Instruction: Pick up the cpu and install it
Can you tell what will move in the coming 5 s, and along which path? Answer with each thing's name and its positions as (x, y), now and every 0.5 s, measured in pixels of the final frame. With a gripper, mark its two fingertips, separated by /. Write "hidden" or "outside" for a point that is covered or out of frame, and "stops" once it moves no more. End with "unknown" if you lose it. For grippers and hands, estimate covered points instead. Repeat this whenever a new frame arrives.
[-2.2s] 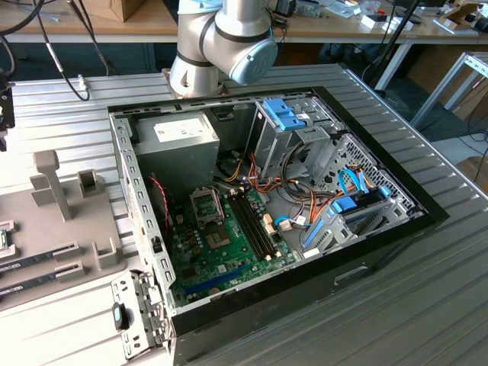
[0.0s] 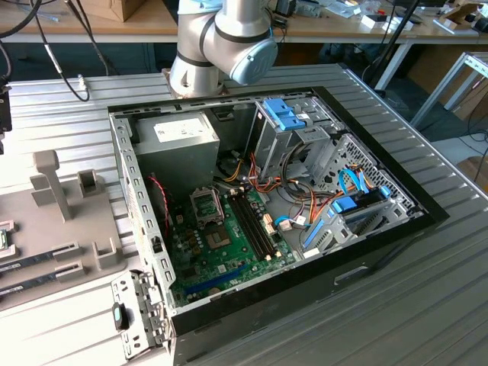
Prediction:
gripper: outside outside outside outside (1, 158)/outside (2, 160)/outside (2, 160)/outside outside outside outside outside

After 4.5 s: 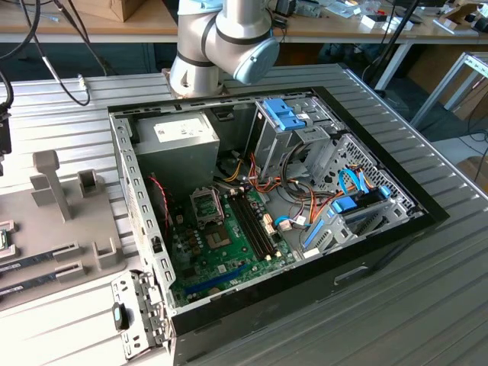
gripper: outside outside outside outside outside outside outside (0, 186)/outside stops

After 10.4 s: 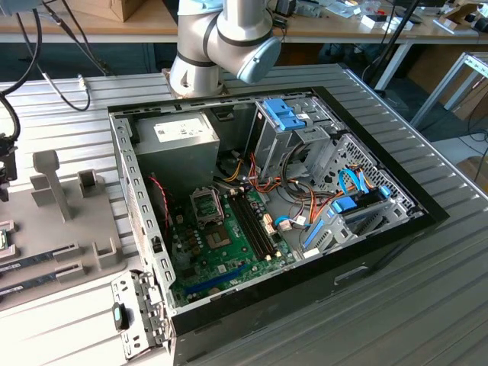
gripper: (4, 199)/outside (4, 201)/outside (3, 203)/outside (3, 205)/outside (3, 207)/outside (3, 208)/outside (2, 210)/outside (1, 211)/outside (1, 214)/outside (2, 216)/outside (2, 218)/outside

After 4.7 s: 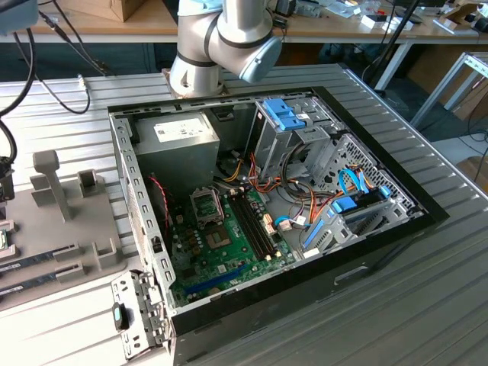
gripper: (2, 217)/outside (2, 219)/outside (1, 221)/outside (2, 223)/outside (2, 224)/outside (3, 225)/outside (3, 226)/outside stops

